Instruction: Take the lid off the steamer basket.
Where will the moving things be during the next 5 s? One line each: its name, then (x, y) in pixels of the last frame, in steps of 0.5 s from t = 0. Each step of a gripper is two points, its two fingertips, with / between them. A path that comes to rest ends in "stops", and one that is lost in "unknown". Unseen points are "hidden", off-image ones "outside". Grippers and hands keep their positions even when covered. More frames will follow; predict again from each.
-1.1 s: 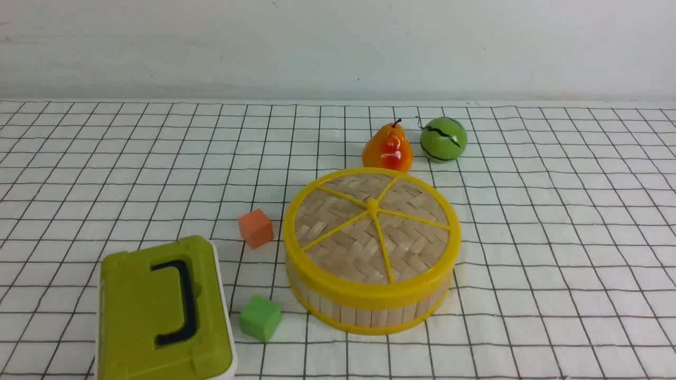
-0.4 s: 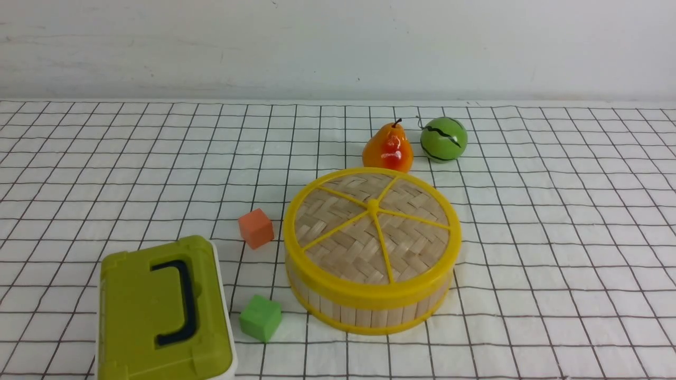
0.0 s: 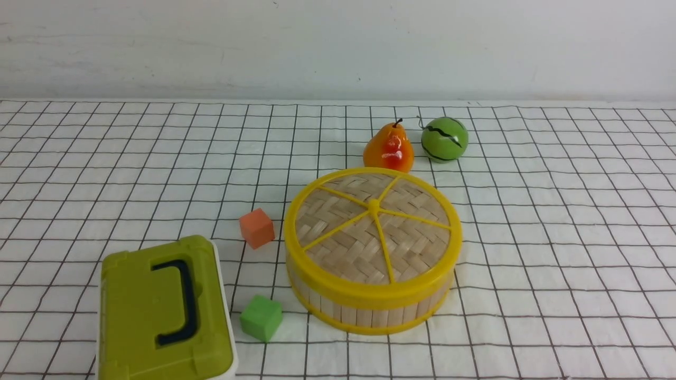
yellow-rimmed woven steamer lid: (373, 235) (373, 235) (373, 235) (373, 235) (373, 235) (373, 235) (373, 235) (403, 239) (494, 248) (584, 258) (569, 274)
robot's right gripper: outside outside outside outside (642, 182)/(642, 182) (448, 175)/(449, 174) (355, 201)/(384, 185) (365, 204)/(373, 200) (495, 103)/(505, 99) (592, 216)/(602, 215) (560, 244)/(573, 243)

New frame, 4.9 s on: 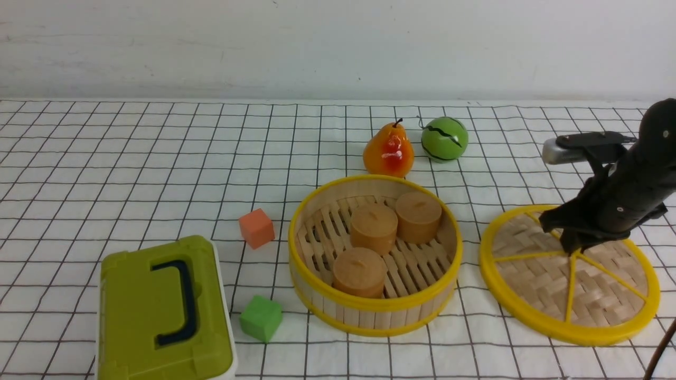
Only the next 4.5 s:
robot's right gripper: (562, 244)/(572, 243) (603, 151)/(636, 151) outside outside outside outside outside stops

